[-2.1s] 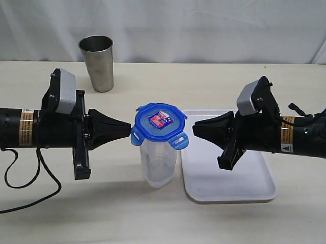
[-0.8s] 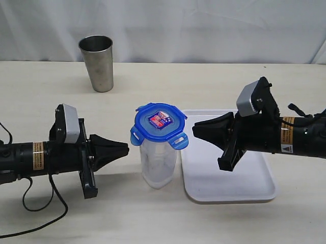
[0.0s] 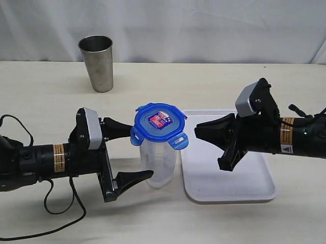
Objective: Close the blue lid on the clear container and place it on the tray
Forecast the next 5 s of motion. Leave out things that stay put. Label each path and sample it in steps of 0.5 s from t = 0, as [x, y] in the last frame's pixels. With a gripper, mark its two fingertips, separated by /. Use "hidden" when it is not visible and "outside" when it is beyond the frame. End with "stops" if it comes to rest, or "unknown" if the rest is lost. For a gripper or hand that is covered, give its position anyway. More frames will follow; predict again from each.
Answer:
clear plastic container: [159, 152] [159, 152] [160, 151] [160, 150] [159, 148] [157, 145] [154, 141] [150, 139] [145, 138] stops
blue clip lid: [159, 124] [160, 123] [161, 122] [162, 121] [161, 119] [158, 115] [155, 111] [150, 110] [145, 108] stops
robot's left gripper: [139, 132]/[153, 172] [148, 132]/[159, 171] [161, 131]/[170, 171] [164, 128]/[173, 168] [164, 127]/[173, 167] [164, 129]/[172, 160] [158, 127]/[167, 155] [149, 125]/[157, 152] stops
robot's right gripper: [194, 132]/[195, 130] [195, 137]/[196, 135] [193, 136]/[194, 135] [193, 136]/[194, 135] [193, 136]/[194, 135] [193, 136]/[194, 135] [213, 131]/[215, 130] [242, 96]/[262, 92] [214, 62]/[235, 53] [119, 107]/[138, 86] [120, 126]/[134, 102]

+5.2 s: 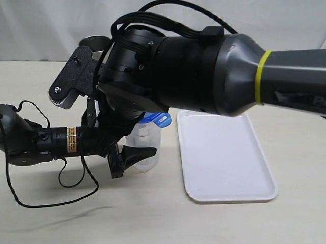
robot's right gripper: [117, 123]/[127, 104] [120, 128]/[127, 108] [127, 125]/[130, 104] [128, 136]/[137, 108] [145, 92]/[163, 78] [139, 104]/[155, 91] [139, 115]/[155, 103] [139, 120]/[153, 112] [134, 114]/[152, 102] [147, 96]/[166, 79] [162, 82]/[173, 64]

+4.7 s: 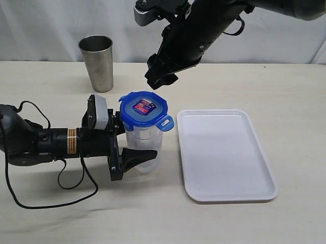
clear plastic container: [144, 139] [144, 139] [144, 139] [144, 139] [144, 139] [142, 137] [139, 134] [136, 133] [134, 132] [132, 131] [130, 129]
blue clip lid: [145, 110] [145, 110] [145, 110] [145, 110] [144, 110] [140, 107] [135, 105] [132, 103] [131, 103] [129, 101] [127, 99]
robot's left gripper: [150, 126]/[158, 153] [150, 126]/[158, 153] [149, 125]/[157, 152] [149, 125]/[157, 152] [149, 125]/[157, 152] [149, 125]/[157, 151] [147, 123]/[155, 149] [146, 122]/[155, 148] [145, 122]/[154, 146] [145, 122]/[154, 145] [142, 119]/[152, 142]
robot's right gripper: [151, 85]/[170, 66] [160, 93]/[166, 71] [176, 121]/[167, 98] [167, 118]/[158, 98] [165, 125]/[157, 105] [163, 124]/[157, 108] [152, 127]/[146, 111] [146, 127]/[141, 111] [138, 129]/[135, 113] [138, 126]/[136, 111] [137, 124]/[134, 109]

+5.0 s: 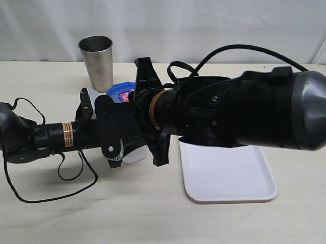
clear plastic container: [130, 129] [134, 130] [138, 133] [140, 139] [140, 141] [140, 143] [140, 141] [140, 137] [140, 132] [140, 130] [140, 129]
blue clip lid: [127, 99] [135, 117] [140, 134] [141, 144] [141, 147] [142, 150] [142, 146] [141, 136] [141, 127] [141, 124] [141, 123]
robot's left gripper: [142, 119]/[152, 142] [145, 118]/[154, 144] [150, 118]/[153, 150] [153, 124]/[153, 156] [153, 124]/[153, 156] [154, 127]/[153, 159] [152, 124]/[154, 156] [150, 120]/[154, 150] [149, 118]/[154, 148] stops
robot's right gripper: [137, 124]/[134, 109] [130, 135]/[130, 109] [132, 130]/[139, 100] [141, 122]/[145, 99] [137, 134]/[138, 112] [138, 149]/[140, 127] [137, 132]/[139, 111] [139, 72]/[142, 64] outside outside outside

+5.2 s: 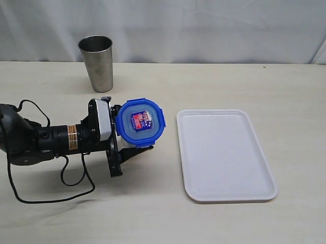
clear plastic container: [140, 129] [140, 128] [140, 128] [140, 128] [140, 128] [140, 128] [140, 128] [140, 128] [140, 128] [161, 94] [192, 97]
blue clip lid: [141, 123] [141, 122] [141, 122] [141, 122] [141, 122] [141, 122] [141, 122] [141, 122] [141, 121] [169, 86] [212, 107]
robot's left gripper: [148, 116]/[154, 146] [148, 116]/[154, 146] [148, 116]/[154, 146] [148, 116]/[154, 146] [148, 116]/[154, 146] [148, 116]/[154, 146] [148, 116]/[154, 146] [148, 116]/[154, 146] [147, 116]/[154, 146] [167, 81]/[176, 112] [197, 75]/[187, 105]

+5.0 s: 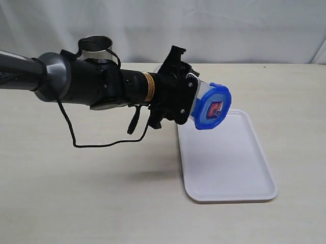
clear plastic container: [192, 97] [195, 106] [204, 115] [211, 112] [217, 108] [210, 117] [228, 106] [245, 94] [243, 128] [241, 133] [231, 136]
blue clip lid: [212, 107] [210, 134] [216, 149] [228, 132] [239, 117] [228, 148] [238, 104] [249, 60] [250, 100] [247, 108] [236, 107]
robot's left gripper: [197, 75]/[187, 105] [207, 90]/[186, 112] [222, 104]/[196, 119] [216, 91]/[203, 120] [220, 92]/[207, 121] [224, 102]/[202, 123] [219, 88]/[218, 121] [244, 90]/[269, 108] [246, 120]/[265, 142] [241, 126]/[260, 149] [237, 131]/[250, 155]

